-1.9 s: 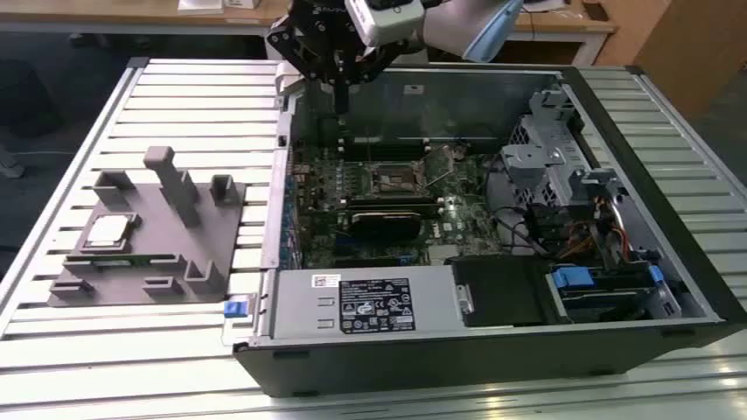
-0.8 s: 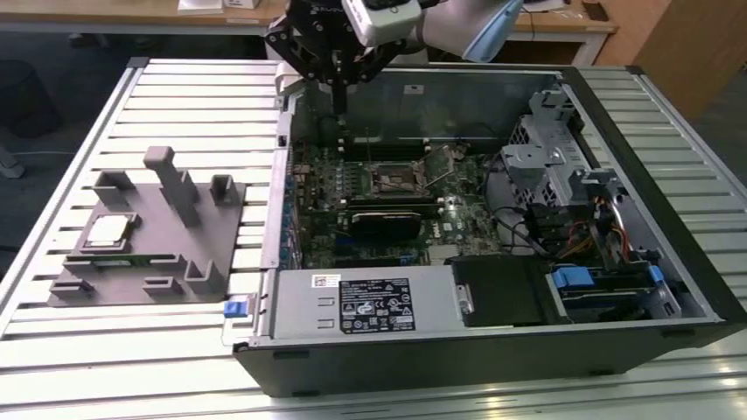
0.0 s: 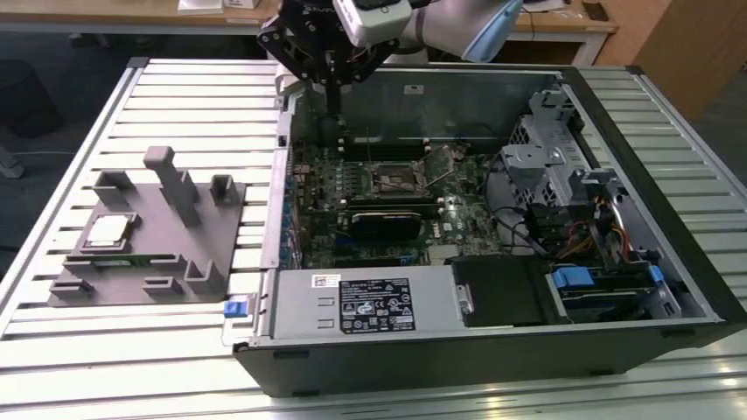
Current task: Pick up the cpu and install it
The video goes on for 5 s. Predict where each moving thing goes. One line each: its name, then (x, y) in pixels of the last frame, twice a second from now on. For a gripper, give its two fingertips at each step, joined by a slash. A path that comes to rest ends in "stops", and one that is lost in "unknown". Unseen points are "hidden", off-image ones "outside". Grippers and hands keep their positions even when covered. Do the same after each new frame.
gripper: (335, 124)/(335, 124) (331, 124)/(330, 124) (327, 124)/(326, 124) (323, 125)/(322, 125) (320, 125)/(319, 125) (317, 125)/(316, 125) (314, 125)/(313, 125) (311, 125)/(310, 125) (308, 126)/(307, 126) (305, 126)/(304, 126) (302, 126)/(301, 126)

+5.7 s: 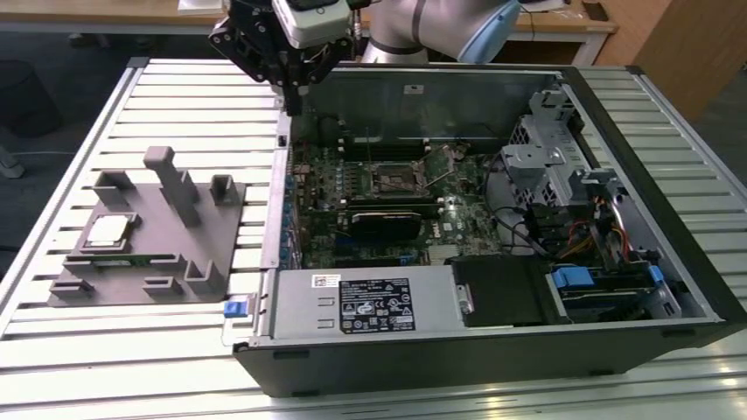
gripper: (297, 126)/(297, 126) (293, 126)/(293, 126) (289, 127)/(288, 127) (284, 127)/(284, 127) (280, 127)/(279, 127) (275, 127)/(274, 127) (270, 128)/(270, 128) (266, 128)/(265, 128) (261, 128)/(261, 128) (257, 128)/(256, 128) (252, 129)/(252, 129)

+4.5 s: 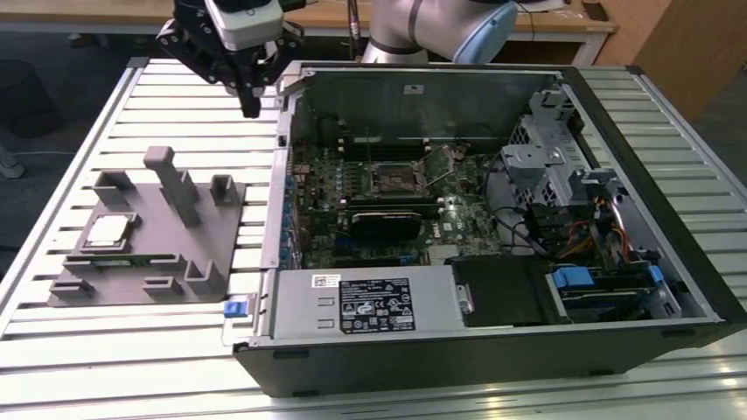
gripper: (257, 128)/(256, 128) (252, 129)/(252, 129) (248, 129)/(247, 129) (243, 129)/(242, 129) (238, 129)/(237, 129) (233, 130)/(232, 130) (228, 130)/(227, 130) (223, 130)/(223, 130) (218, 131)/(217, 131) (213, 131)/(212, 131) (207, 131)/(207, 131)

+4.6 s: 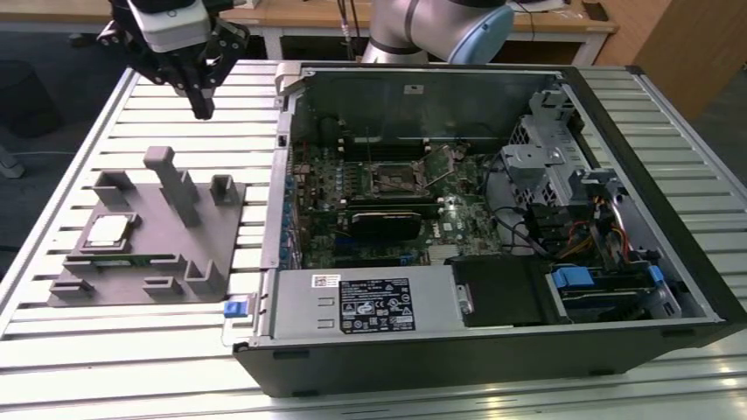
gripper: (212, 131)/(211, 131) (206, 131)/(206, 131) (200, 131)/(199, 131) (192, 131)/(191, 131) (184, 130)/(184, 130) (175, 127)/(175, 127) (163, 126)/(163, 126) (148, 124)/(148, 124) (130, 125)/(130, 125) (111, 126)/(110, 126) (95, 126)/(95, 126)

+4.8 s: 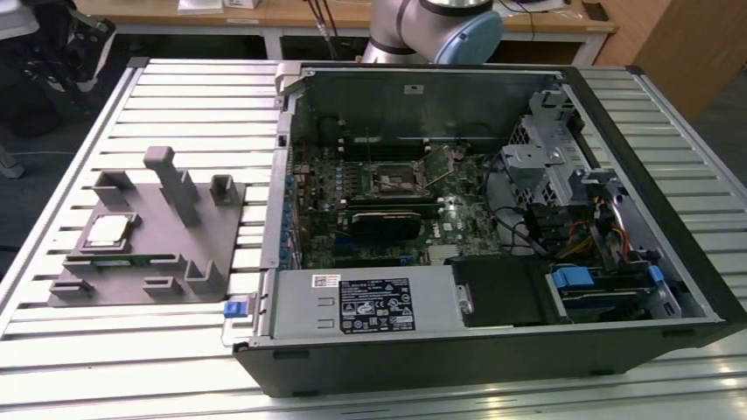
gripper: (101, 126)/(101, 126) (85, 127)/(85, 127) (69, 128)/(68, 128) (56, 129)/(55, 129) (45, 130)/(44, 130) (40, 133)/(40, 133) (41, 135)/(41, 135) (43, 138)/(42, 138) (45, 140)/(44, 140) stops

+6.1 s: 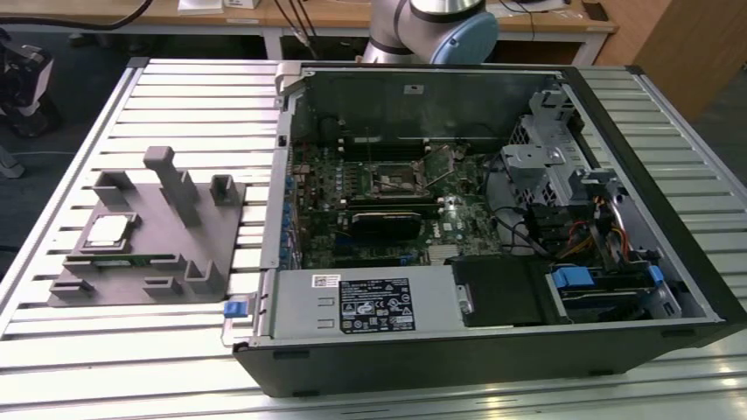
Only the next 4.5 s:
gripper: (51, 148)/(51, 148) (53, 150)/(53, 150) (55, 157)/(55, 157) (56, 166)/(56, 166) (58, 173)/(58, 173) (62, 177)/(61, 177) (73, 181)/(56, 181) (83, 186)/(49, 186) (88, 191)/(46, 191) (93, 196)/(51, 196)

